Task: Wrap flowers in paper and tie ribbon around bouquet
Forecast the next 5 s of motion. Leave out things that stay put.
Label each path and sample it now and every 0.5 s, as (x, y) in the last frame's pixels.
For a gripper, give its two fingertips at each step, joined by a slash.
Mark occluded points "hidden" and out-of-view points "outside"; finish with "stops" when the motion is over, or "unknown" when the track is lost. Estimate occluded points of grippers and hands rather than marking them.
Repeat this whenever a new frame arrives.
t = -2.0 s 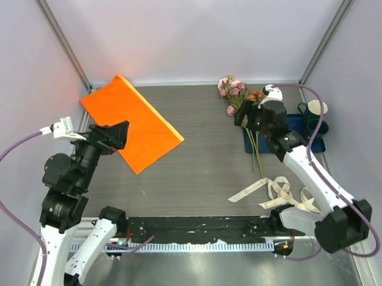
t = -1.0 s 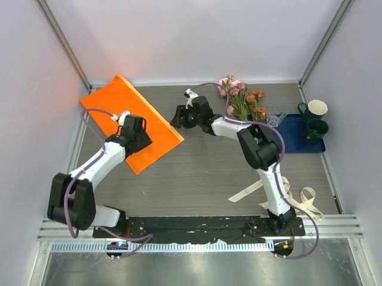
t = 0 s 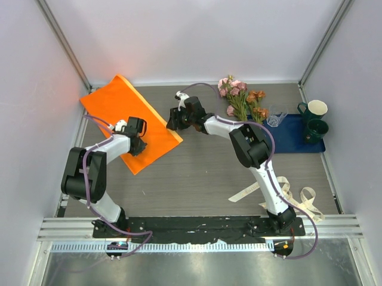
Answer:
orange wrapping paper: (131, 122) (131, 122) (131, 122) (131, 122) (140, 122) (157, 123) (172, 125) (176, 132) (169, 134) (167, 137) (167, 137)
robot's left gripper: (139, 151)/(140, 151) (139, 151)/(140, 151) (140, 151)/(140, 151) (140, 151)/(140, 150) (140, 151)/(140, 150) (139, 155)/(146, 149) (125, 141)/(133, 132) (101, 166)/(116, 149) (80, 163)/(99, 145) (116, 142)/(135, 129) (141, 151)/(153, 142)
robot's right gripper: (167, 127)/(174, 125) (168, 130)/(171, 129) (164, 130)/(169, 129) (161, 134)/(164, 133) (159, 134)/(162, 134) (162, 131)/(162, 131) (181, 131)/(181, 131) (143, 172)/(143, 172) (112, 163)/(119, 157) (183, 146)/(197, 145) (208, 180)/(220, 186)

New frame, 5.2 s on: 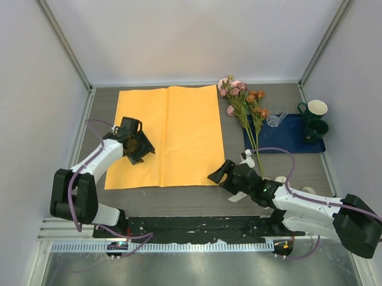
orange wrapping paper: (167, 137) (163, 135) (156, 143) (150, 153) stops
mauve flower stem: (241, 113) (241, 113) (241, 113) (241, 113) (241, 113) (241, 113) (241, 113) (243, 112) (213, 108) (153, 102) (140, 110)
robot's left gripper: (143, 160)/(154, 152) (153, 174)/(160, 167) (175, 183)/(183, 176) (162, 167)/(174, 155) (168, 161)/(180, 151) (173, 156)/(186, 146) (173, 157)/(186, 148) (173, 152)/(185, 143) (145, 135)/(159, 124) (118, 136)/(135, 125) (121, 149)/(138, 138)
robot's right gripper: (209, 177)/(220, 184) (210, 164)/(220, 172) (199, 142)/(211, 145) (213, 142)/(229, 143) (251, 138)/(261, 140) (252, 149)/(257, 149) (251, 146)/(255, 146) (251, 147)/(253, 147) (242, 126)/(242, 126) (162, 133)/(162, 133) (145, 145)/(145, 145)

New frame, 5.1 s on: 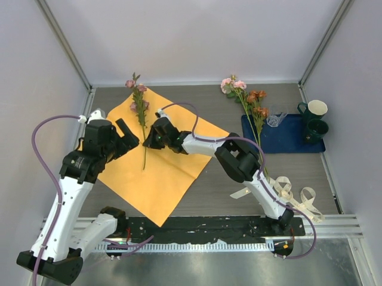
robot's left gripper: (120, 149)/(137, 138) (119, 150)/(137, 139) (120, 150)/(137, 139) (120, 151)/(138, 140) (121, 152)/(139, 142) (123, 152)/(140, 142) (143, 151)/(159, 142) (170, 159)/(185, 153) stops
robot's right gripper: (144, 145)/(144, 145) (150, 148)/(150, 148) (151, 149)/(153, 149) (151, 148)/(154, 148) (150, 147)/(151, 146) (147, 146)/(153, 145) (222, 119)/(234, 119) (251, 141)/(256, 141) (253, 138)/(258, 138) (255, 136)/(260, 136) (255, 136)/(261, 135)

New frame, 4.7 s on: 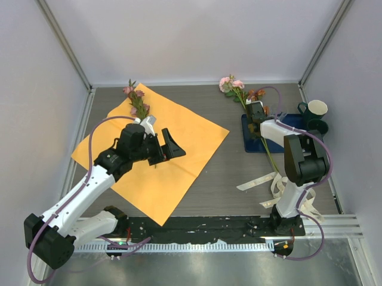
light pink flower stem: (247, 111) (247, 111) (247, 111) (247, 111) (251, 111) (224, 84) (169, 95) (153, 98) (126, 100) (120, 103) (126, 108)
robot's left gripper: (170, 158)/(185, 152) (170, 158)/(185, 152) (173, 158)/(188, 152) (179, 161)/(193, 155) (179, 160)/(193, 154) (180, 139)/(192, 129) (179, 131)/(187, 123) (172, 125)/(172, 125) (128, 120)/(128, 120) (132, 128)/(132, 128) (135, 126)/(135, 126)
robot's right gripper: (255, 136)/(261, 136) (254, 136)/(261, 135) (254, 129)/(261, 130) (255, 133)/(261, 133) (256, 131)/(256, 131) (230, 110)/(230, 110) (184, 129)/(184, 129) (173, 136)/(173, 136) (199, 127)/(208, 126) (217, 135)/(226, 134) (219, 137)/(228, 137)

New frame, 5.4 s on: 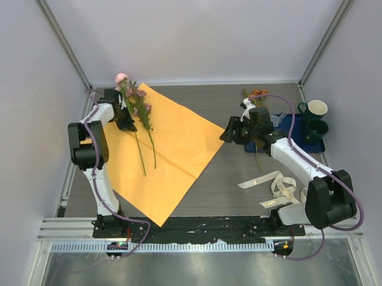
orange flower stem: (258, 116) (258, 116) (257, 116) (226, 109) (169, 102) (158, 113) (155, 115) (155, 115) (156, 115) (159, 114) (159, 114)
robot's left gripper: (136, 130)/(136, 129) (129, 131)/(137, 127) (143, 136)/(155, 131) (145, 163)/(151, 159) (130, 150)/(138, 141) (136, 156)/(142, 148) (142, 161)/(144, 159) (148, 178)/(148, 178) (150, 188)/(150, 188) (157, 186)/(157, 186) (157, 186)/(157, 186)
robot's right gripper: (221, 138)/(231, 139) (248, 134)/(259, 138) (256, 139)/(261, 140) (236, 121)/(236, 121) (162, 127)/(162, 127) (156, 133)/(156, 133) (155, 140)/(160, 141) (152, 150)/(156, 151) (153, 152)/(158, 152) (158, 152)/(164, 152) (166, 146)/(173, 145)

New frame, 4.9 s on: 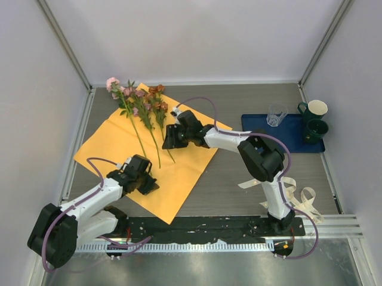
robot's left gripper: (157, 186)/(157, 186) (157, 186)/(157, 186) (157, 186)/(157, 186) (134, 160)/(144, 148) (133, 149)/(141, 143) (139, 145)/(142, 142) (140, 136)/(140, 136) (141, 134)/(141, 134) (135, 133)/(140, 132) (165, 144)/(166, 144) (160, 156)/(160, 156)
robot's right gripper: (164, 148)/(171, 147) (164, 151)/(166, 151) (154, 153)/(155, 153) (163, 154)/(169, 153) (176, 167)/(177, 167) (176, 168)/(177, 168) (176, 168)/(176, 168) (176, 169)/(176, 169) (176, 169)/(176, 169) (177, 168)/(177, 168) (179, 167)/(179, 167)

